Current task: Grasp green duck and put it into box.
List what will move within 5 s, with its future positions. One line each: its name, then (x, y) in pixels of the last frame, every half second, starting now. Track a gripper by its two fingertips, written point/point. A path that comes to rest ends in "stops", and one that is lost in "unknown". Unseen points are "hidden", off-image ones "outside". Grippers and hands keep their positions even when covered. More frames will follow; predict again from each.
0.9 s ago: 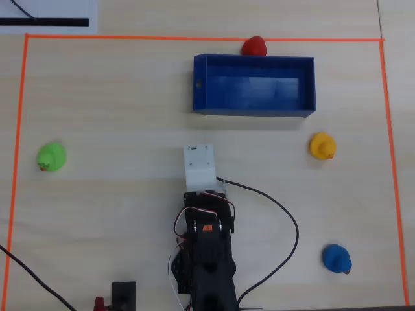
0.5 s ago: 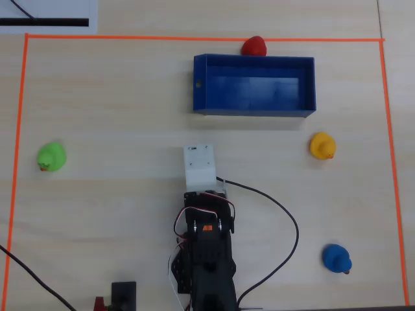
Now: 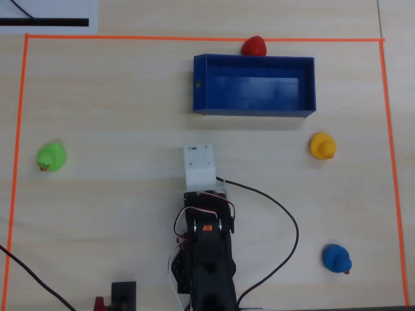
gripper: (204, 194)/(199, 195) (204, 194)/(199, 195) (204, 194)/(199, 195) (204, 194)/(199, 195) (204, 194)/(199, 195) (204, 194)/(199, 195) (203, 195)/(203, 195) (171, 167)/(165, 170) (92, 155)/(75, 172) (45, 136)/(28, 154) (47, 146)/(31, 162)

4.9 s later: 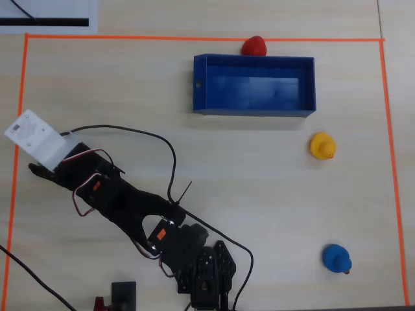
green rubber duck: hidden hidden (51, 157) (51, 157) hidden hidden hidden hidden hidden (284, 99) (284, 99)
gripper: (48, 143)/(31, 158) (44, 150)/(27, 166) (47, 142)/(29, 157) (55, 149)/(40, 161) (56, 151)/(52, 154) (160, 65)/(154, 64) (280, 77)/(276, 74) (288, 80)/(284, 77) (291, 91)/(276, 82) (257, 82)/(250, 79) (205, 159)/(205, 159)

